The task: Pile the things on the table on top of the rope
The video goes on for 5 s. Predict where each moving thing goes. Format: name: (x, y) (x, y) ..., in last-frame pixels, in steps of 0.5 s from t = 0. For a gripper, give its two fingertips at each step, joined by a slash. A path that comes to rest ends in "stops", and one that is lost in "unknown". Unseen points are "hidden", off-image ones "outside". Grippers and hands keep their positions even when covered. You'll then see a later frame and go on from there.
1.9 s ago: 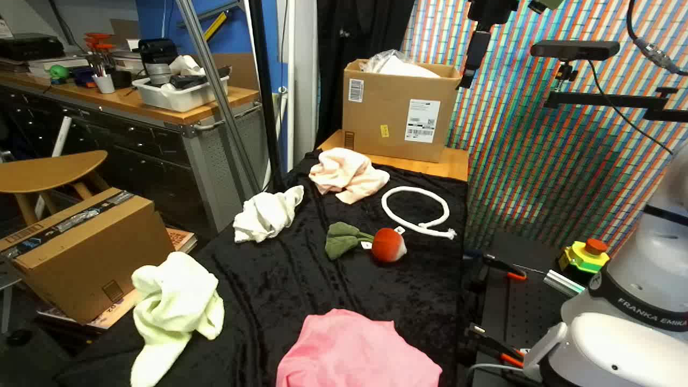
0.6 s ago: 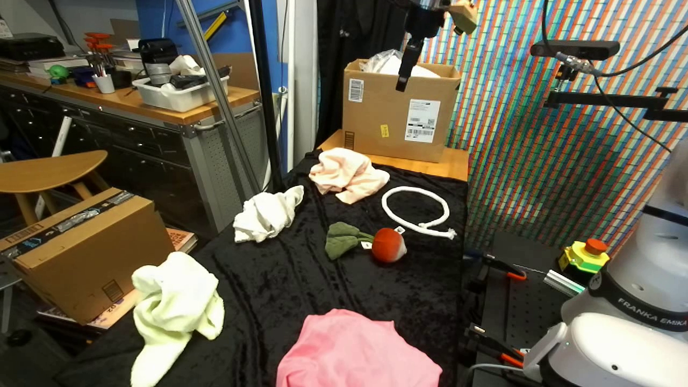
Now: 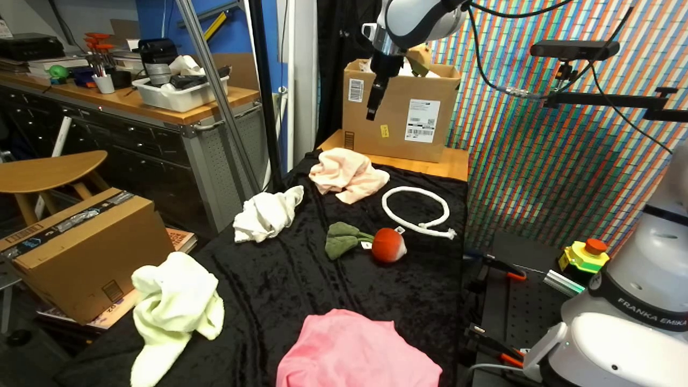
peach cloth: (348, 174) (348, 174) (348, 174) (348, 174) (348, 175) (348, 175) (348, 176) (349, 176) (356, 173) (376, 162) (395, 151)
gripper: (376, 104)/(371, 119) (358, 124)/(352, 138) (352, 134)/(345, 148) (352, 148)/(344, 160) (351, 155)/(341, 164) (350, 160)/(340, 167) (353, 166)/(343, 173) (351, 168)/(345, 173) (351, 172)/(350, 173) (363, 144)/(363, 145) (391, 122)/(392, 122)

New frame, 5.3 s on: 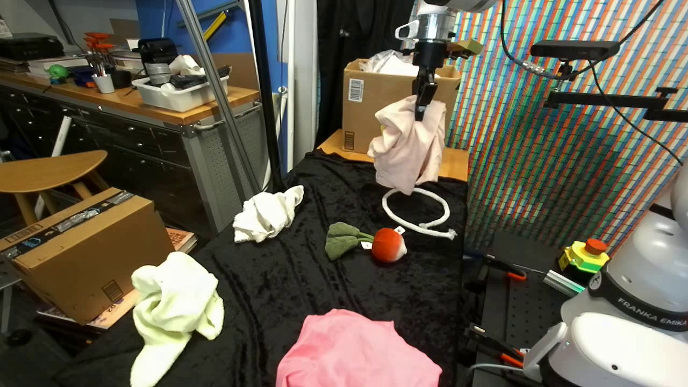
peach cloth: (409, 143) (412, 170) (415, 197) (417, 215) stops
gripper: (419, 120)/(419, 120) (431, 141)/(432, 142) (424, 151)/(430, 156) (408, 139)/(418, 152) (370, 139)/(381, 157) (329, 154)/(336, 175) (298, 162)/(302, 184) (287, 177)/(283, 199) (284, 184)/(270, 204) (281, 190)/(263, 209) (280, 200)/(260, 217)

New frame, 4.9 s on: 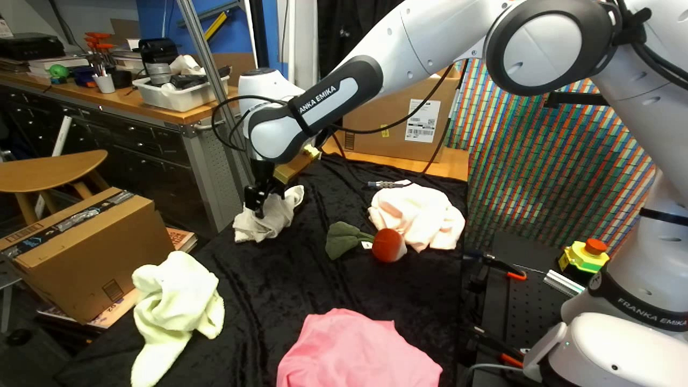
white cloth: (268, 214) (268, 215) (269, 215) (268, 216) (268, 212) (302, 190) (358, 174) (384, 187) (387, 198) (381, 206) (381, 206)
gripper: (281, 198)/(261, 216) (279, 201)/(259, 218) (278, 209)/(267, 219) (273, 211)/(271, 213) (273, 198)/(272, 200) (304, 171)/(304, 173) (360, 157)/(361, 159) (390, 170)/(391, 172) (395, 176)/(398, 181) (387, 161)/(396, 174) (371, 150)/(386, 167)

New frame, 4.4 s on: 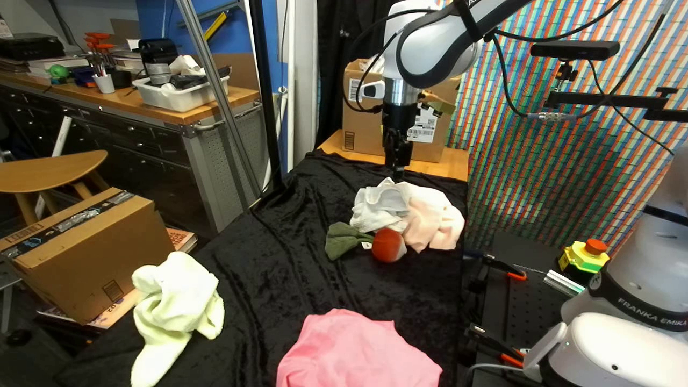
gripper: (389, 165)/(397, 177) (376, 150)/(390, 167) (341, 160)/(358, 180) (304, 177)/(319, 202) (264, 188)/(272, 218) (233, 209)/(233, 242) (222, 224)/(218, 258) (211, 242)/(206, 278) (195, 254)/(184, 292) (186, 265)/(169, 303) (178, 283)/(158, 323)

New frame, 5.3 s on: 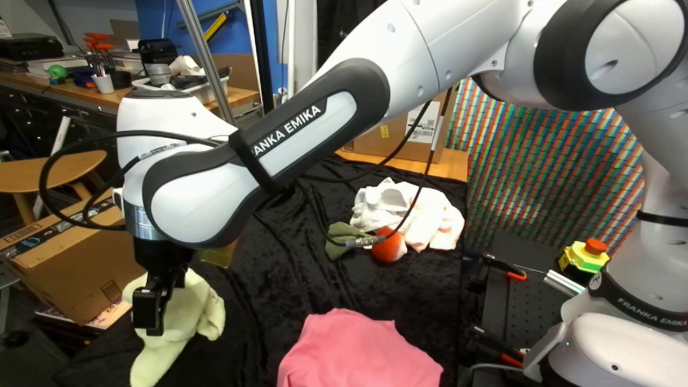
pale green cloth: (173, 318) (172, 320) (171, 320) (168, 320) (167, 313) (192, 268) (250, 210) (323, 189) (362, 189) (376, 197) (372, 211)
gripper: (177, 289)/(157, 330) (178, 291)/(160, 331) (181, 292)/(170, 323) (174, 299)/(171, 307) (177, 294)/(176, 299) (194, 240)/(194, 244) (257, 181)/(258, 183) (333, 161)/(334, 162) (377, 163)/(378, 164) (382, 167)/(384, 172) (383, 159)/(384, 172)

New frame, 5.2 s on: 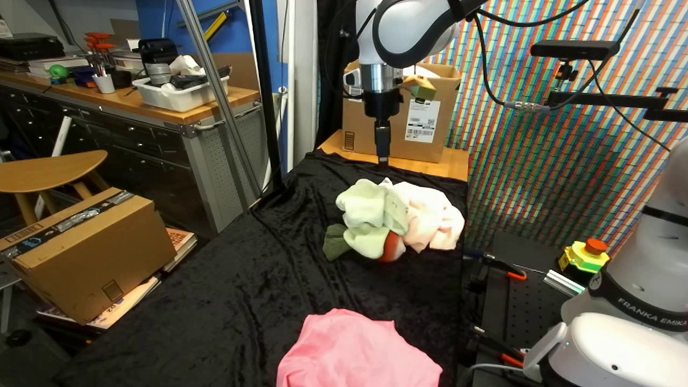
gripper: (383, 153)/(384, 168) (373, 132)/(374, 149) (355, 134)/(362, 154) (346, 175)/(361, 199) (350, 229)/(368, 258) (340, 260)/(351, 289) (334, 283)/(340, 313) (328, 295)/(327, 324) (326, 297)/(322, 324) (328, 304)/(323, 330) (330, 313)/(327, 341)

